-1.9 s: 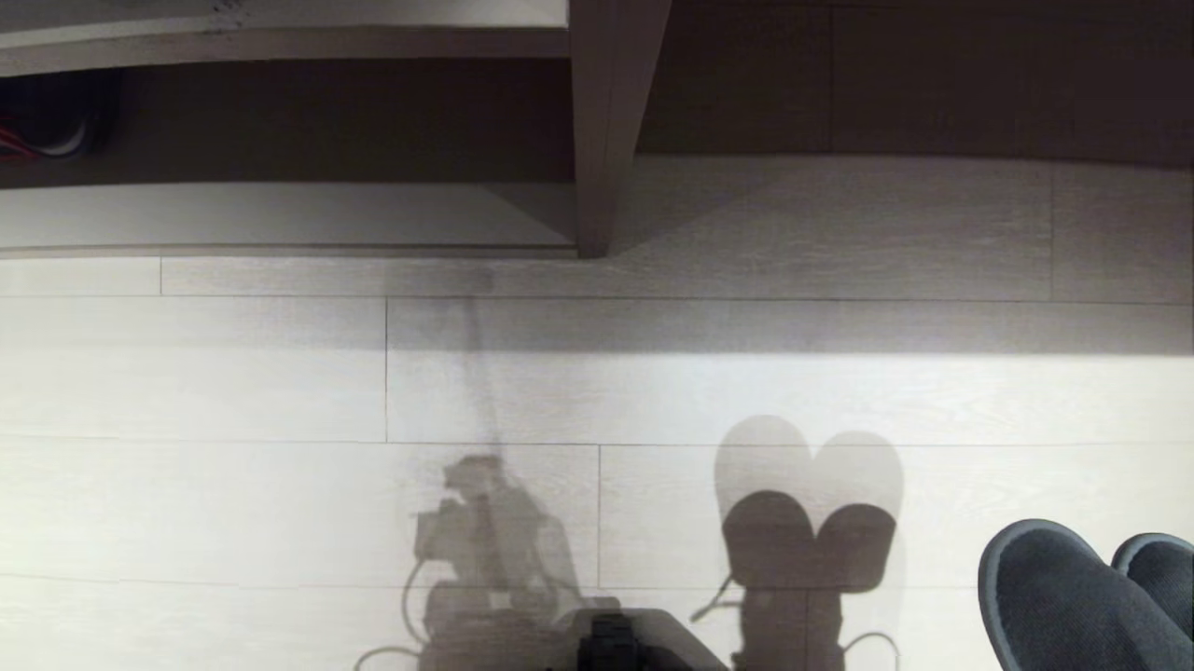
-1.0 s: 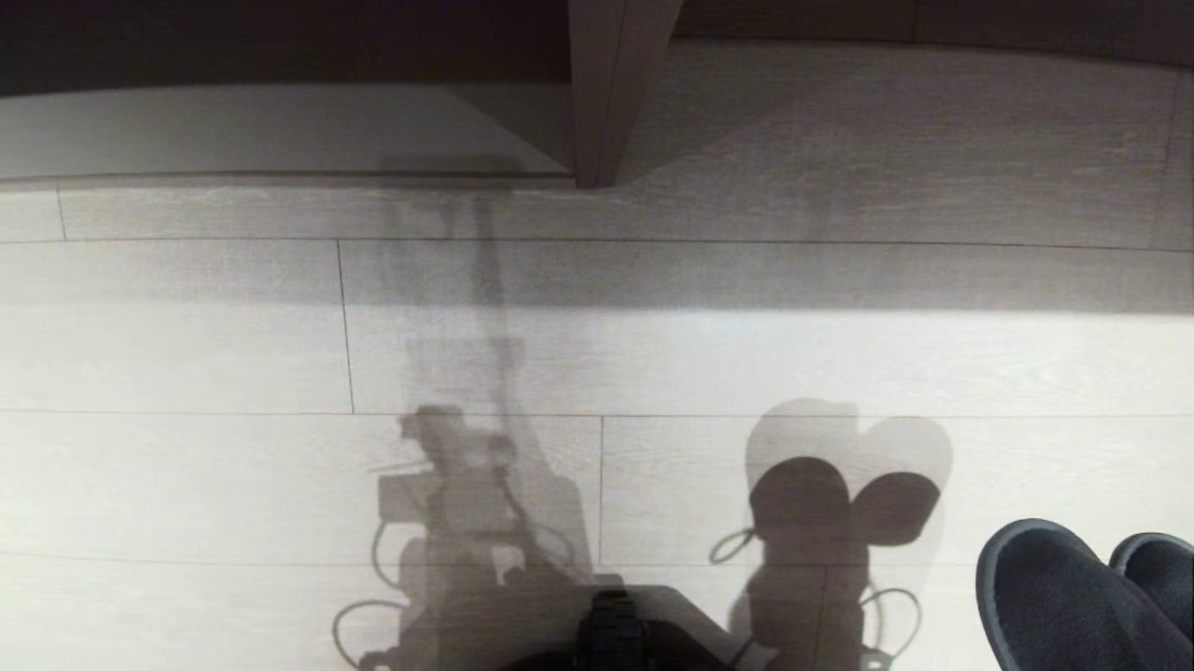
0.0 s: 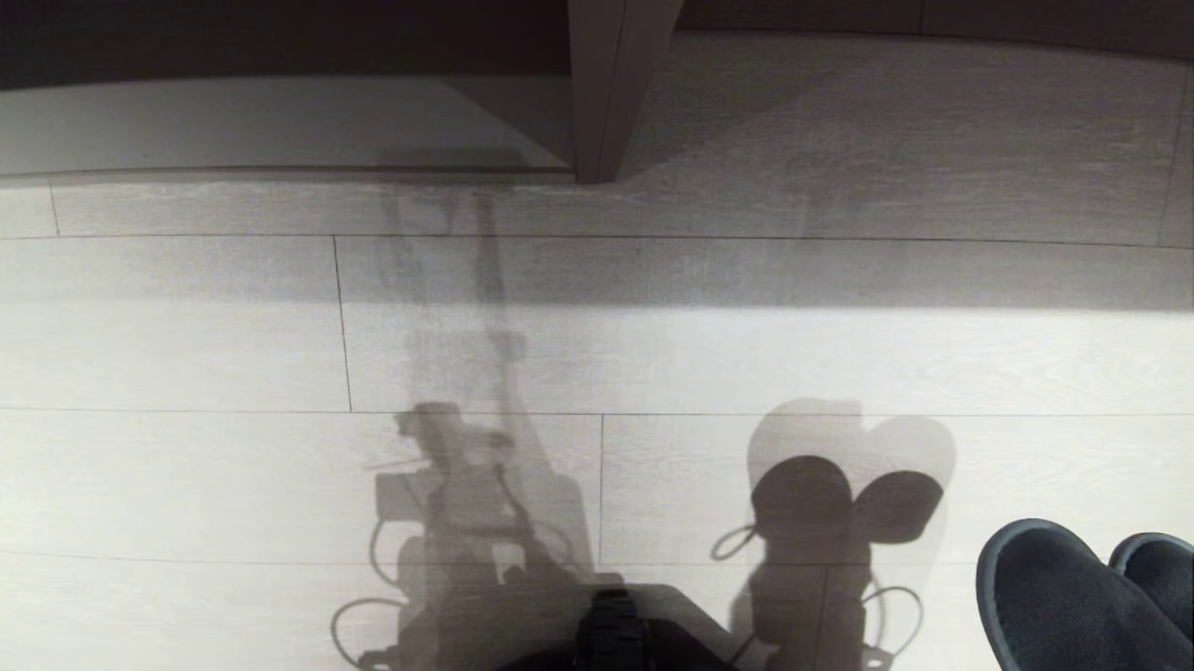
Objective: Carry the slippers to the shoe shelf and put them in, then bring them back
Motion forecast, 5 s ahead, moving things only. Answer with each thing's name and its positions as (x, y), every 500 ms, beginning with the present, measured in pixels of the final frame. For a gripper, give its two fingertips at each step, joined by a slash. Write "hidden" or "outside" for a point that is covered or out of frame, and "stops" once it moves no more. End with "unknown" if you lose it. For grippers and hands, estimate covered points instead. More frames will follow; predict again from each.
black slipper: (1104, 656) (1107, 655) (1152, 593) (1144, 454) (1078, 319) (1031, 239) (997, 183) (964, 127) (941, 88) (911, 75) (906, 77)
black slipper: (1187, 643) (1188, 642) hidden (1185, 373) (1164, 310) (1135, 240) (1107, 187) (1080, 133) (1056, 97) (1025, 84) (1012, 87)
robot's right gripper: outside outside outside outside (1124, 318)/(1127, 318) (1096, 186)/(1100, 186) (1053, 142)/(1056, 142) (1021, 99)/(1024, 99) (1004, 73)/(1007, 73) (975, 70)/(978, 70) (961, 75)/(964, 75)

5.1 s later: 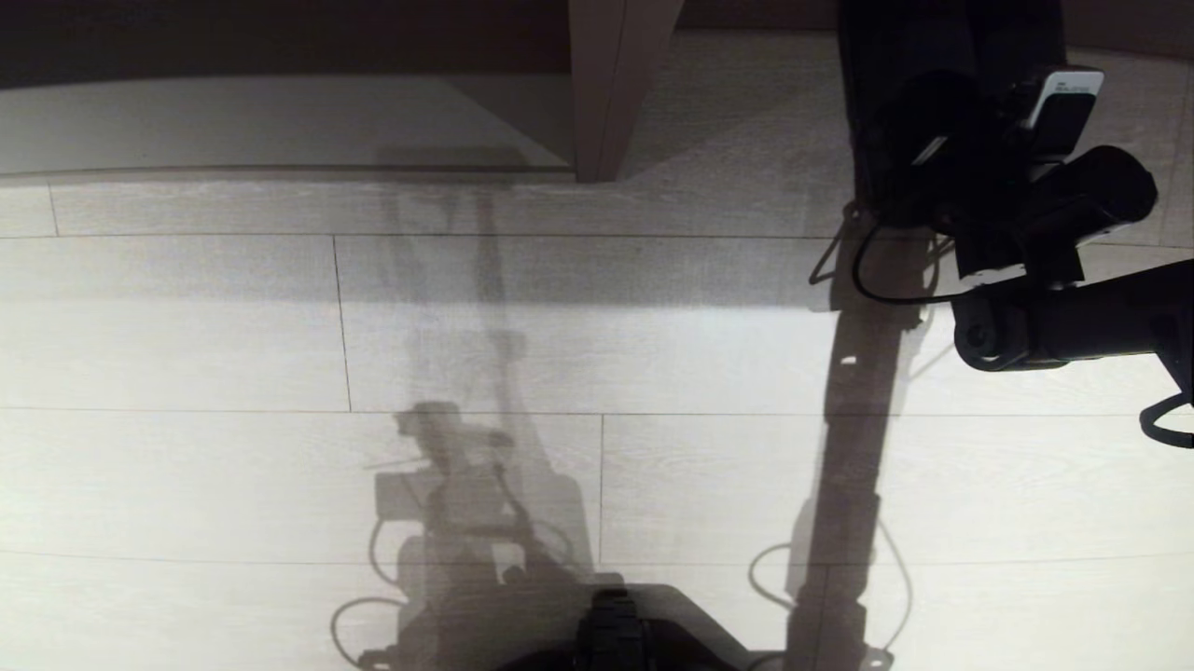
robot's right gripper: (960, 77)/(963, 77) (957, 81)/(960, 81) (928, 83)/(986, 83) (921, 77)/(1010, 76) (929, 68)/(1032, 68) (937, 77)/(1044, 79) (965, 66)/(1082, 69) (988, 74)/(1113, 75) (973, 155)/(1096, 151) (1028, 185)/(1164, 178) (1178, 232)/outside

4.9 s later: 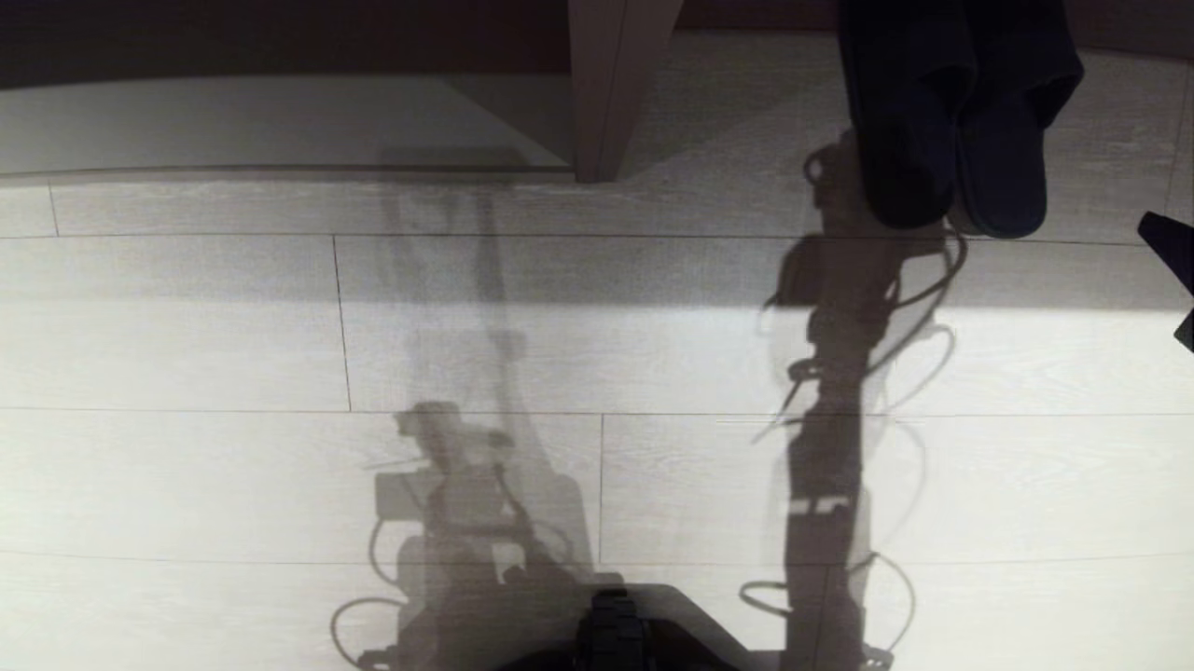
black slipper: (907, 86) (907, 86) (907, 86) (907, 86) (907, 86) (906, 86) (901, 89) (857, 138) (819, 187) (791, 232) (772, 270)
black slipper: (1011, 95) (1011, 95) (1011, 95) (1011, 95) (1011, 95) (1011, 95) (1007, 99) (951, 147) (902, 194) (862, 237) (836, 276)
robot's right gripper: (1153, 226)/outside (1178, 380)/(1182, 379) outside outside outside stops

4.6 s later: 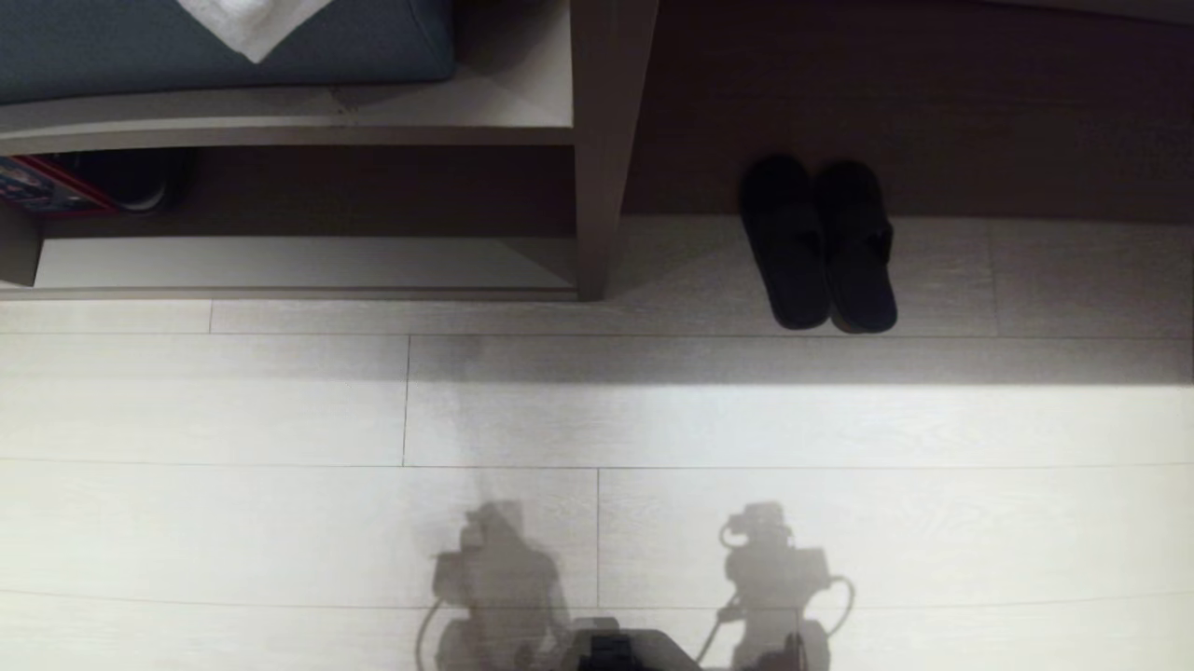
black slipper: (785, 240) (768, 277) (752, 314) (741, 348) (732, 379) (724, 409) (718, 438) (713, 470) (710, 500) (709, 530) (709, 561)
black slipper: (854, 246) (831, 283) (809, 319) (794, 351) (782, 381) (772, 412) (763, 442) (758, 472) (754, 503) (751, 534) (750, 565)

